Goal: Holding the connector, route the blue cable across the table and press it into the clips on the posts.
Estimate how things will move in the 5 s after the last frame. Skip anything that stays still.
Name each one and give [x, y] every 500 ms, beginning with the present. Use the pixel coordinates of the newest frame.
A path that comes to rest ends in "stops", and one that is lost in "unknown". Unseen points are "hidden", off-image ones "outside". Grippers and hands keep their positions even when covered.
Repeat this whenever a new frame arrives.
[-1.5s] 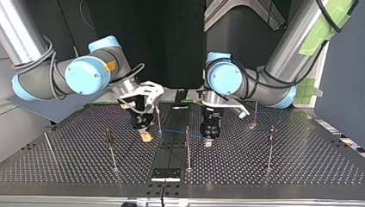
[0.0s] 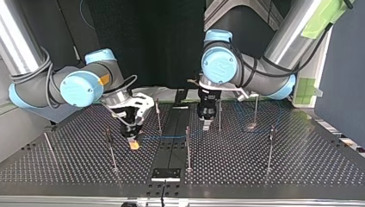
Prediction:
blue cable with connector: [227, 116] [225, 116] [223, 116] [221, 116] [221, 116] [221, 116] [221, 116] [221, 115] [220, 113] [220, 111] [219, 109]
robot's left gripper: [204, 125] [193, 121] [171, 117] [167, 124] [164, 133] [166, 145] [163, 149] [164, 140] [162, 129] [165, 120] [167, 109]
robot's right gripper: [138, 140] [135, 141] [131, 143] [130, 143] [130, 143] [130, 143] [130, 143] [131, 142] [136, 126] [135, 114] [137, 102]

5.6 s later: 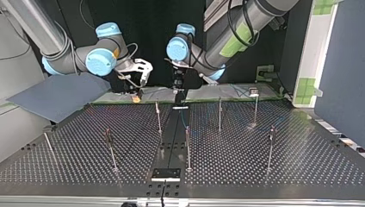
blue cable with connector: [219, 107] [219, 107] [218, 107] [217, 108] [216, 109] [215, 109] [213, 109] stops
robot's left gripper: [175, 92] [174, 102] [173, 104] [171, 109] [170, 113] [172, 116] [170, 107] [165, 96] [148, 91] [151, 95] [143, 101]
robot's right gripper: [138, 95] [137, 96] [134, 99] [132, 100] [128, 104] [124, 110] [123, 111] [118, 110] stops

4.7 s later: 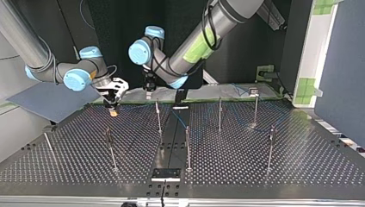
blue cable with connector: [211, 110] [211, 110] [211, 110] [211, 110] [211, 110] [210, 110] [208, 112] [204, 114] [201, 115] [200, 116] [198, 117]
robot's left gripper: [148, 95] [142, 103] [142, 108] [141, 112] [142, 109] [142, 107] [140, 108] [134, 111] [130, 111] [124, 115] [135, 129]
robot's right gripper: [117, 110] [116, 110] [116, 110] [115, 110] [115, 110] [115, 111] [111, 117] [102, 126] [93, 129] [92, 130] [87, 134]

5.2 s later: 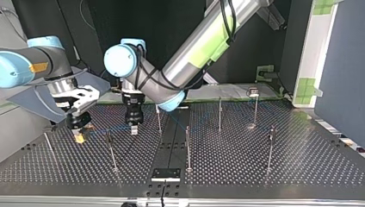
robot's left gripper: [134, 133] [129, 136] [130, 142] [130, 136] [133, 126] [124, 105] [114, 93] [129, 111] [159, 124] [160, 118] [170, 108]
robot's right gripper: [86, 134] [83, 135] [79, 138] [77, 138] [77, 138] [79, 138] [79, 138] [82, 138] stops

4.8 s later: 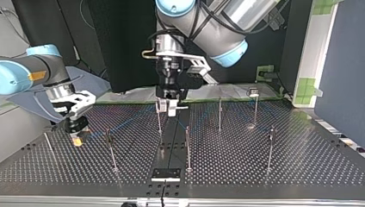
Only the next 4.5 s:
robot's left gripper: [167, 112] [171, 100] [181, 90] [187, 78] [197, 67] [203, 59] stops

